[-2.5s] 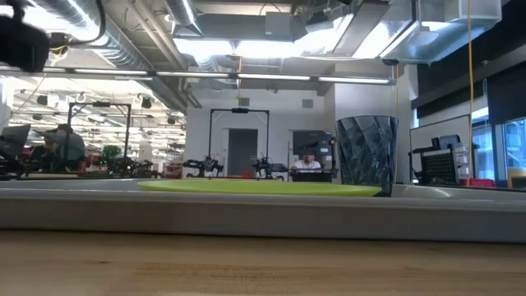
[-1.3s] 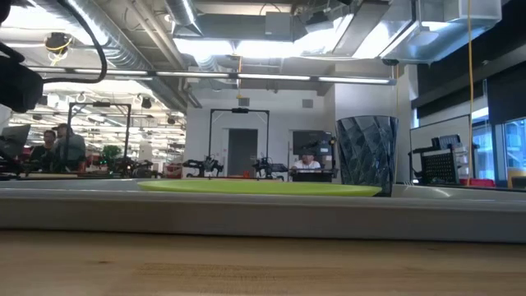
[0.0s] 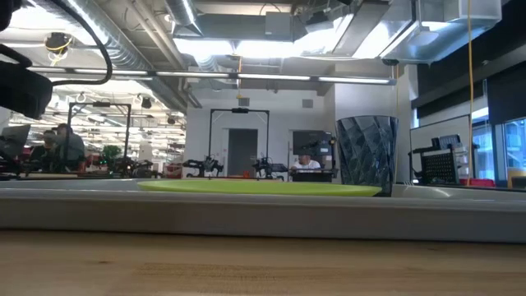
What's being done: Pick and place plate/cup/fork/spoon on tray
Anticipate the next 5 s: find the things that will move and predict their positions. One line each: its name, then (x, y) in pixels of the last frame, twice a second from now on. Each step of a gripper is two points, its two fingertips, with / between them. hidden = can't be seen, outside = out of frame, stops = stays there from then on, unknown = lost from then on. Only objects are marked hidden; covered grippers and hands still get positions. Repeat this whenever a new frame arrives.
copper spoon: hidden hidden hidden hidden hidden hidden (70, 157) (103, 182) (109, 188) (115, 188) (117, 186)
robot's left gripper: outside outside outside outside outside (68, 65)/(68, 65) (119, 139)/(119, 139) (126, 173)/(126, 173) (127, 186)/(127, 186) (130, 190)/(128, 189) (128, 180)/(125, 178)

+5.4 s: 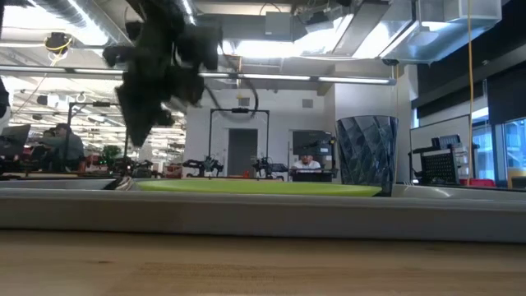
robot's left gripper: (138, 147)/(136, 145) (177, 62)/(177, 59) (177, 58)/(177, 56) (189, 60)/(189, 59) (195, 59)/(196, 58) stops
robot's right gripper: outside/(323, 0) (347, 61)/(349, 64) (379, 107)/(386, 107) (402, 152)/(409, 151) (412, 162)/(419, 161) (377, 126)/(383, 127) (369, 107)/(375, 108) (368, 106)/(372, 107) (411, 117)/(418, 116) (417, 157)/(425, 157) (430, 175)/(438, 174)

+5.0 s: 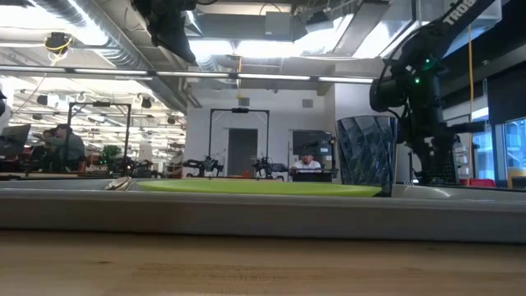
robot's right gripper: (431, 175)/(439, 174) (431, 182)/(439, 181) (451, 196)/(461, 195) (419, 190)/(427, 190) (415, 188)/(423, 188) (418, 196)/(426, 196) (419, 196)/(420, 196) (423, 185)/(423, 185) (414, 178)/(417, 178) (408, 178)/(416, 178) (408, 187)/(416, 187)

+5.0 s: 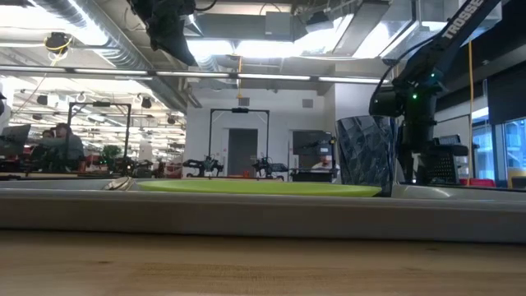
copper fork: hidden hidden hidden hidden (414, 180) (396, 122) (370, 100) (341, 85) (301, 79) (267, 80) (234, 81)
robot's left gripper: (193, 64)/(193, 62) (193, 64)/(193, 62) (193, 64)/(193, 62) (193, 64)/(193, 62) (193, 64)/(193, 62) (192, 64)/(193, 62) (193, 64)/(193, 62) (192, 64)/(193, 63) (190, 65)/(190, 64) (178, 72)/(178, 71) (170, 76)/(169, 75)
robot's right gripper: (409, 188)/(417, 188) (412, 197)/(420, 197) (415, 198)/(415, 198) (412, 189)/(412, 189) (406, 181)/(406, 181) (391, 133)/(391, 133) (365, 104)/(365, 104) (332, 82)/(332, 82) (281, 76)/(281, 76) (257, 77)/(257, 77) (230, 77)/(230, 77)

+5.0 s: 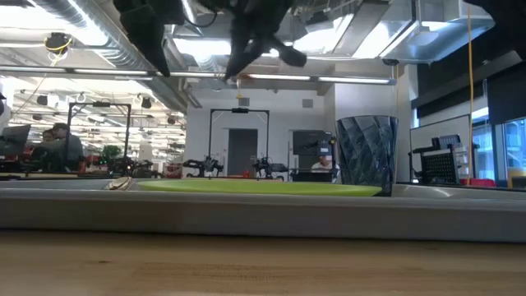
copper fork: (234, 81) (191, 110) (160, 118) (151, 119) (133, 144) (116, 168) (118, 181) (120, 183) (120, 183) (118, 183) (126, 183)
robot's left gripper: (170, 76)/(169, 75) (161, 71)/(160, 71) (156, 71)/(155, 70) stops
robot's right gripper: (230, 77)/(230, 77) (190, 107)/(190, 107) (164, 117)/(164, 117) (161, 115)/(161, 115) (143, 137)/(143, 137) (132, 163)/(132, 163) (135, 175)/(135, 175) (138, 179)/(138, 179) (135, 179)/(137, 180) stops

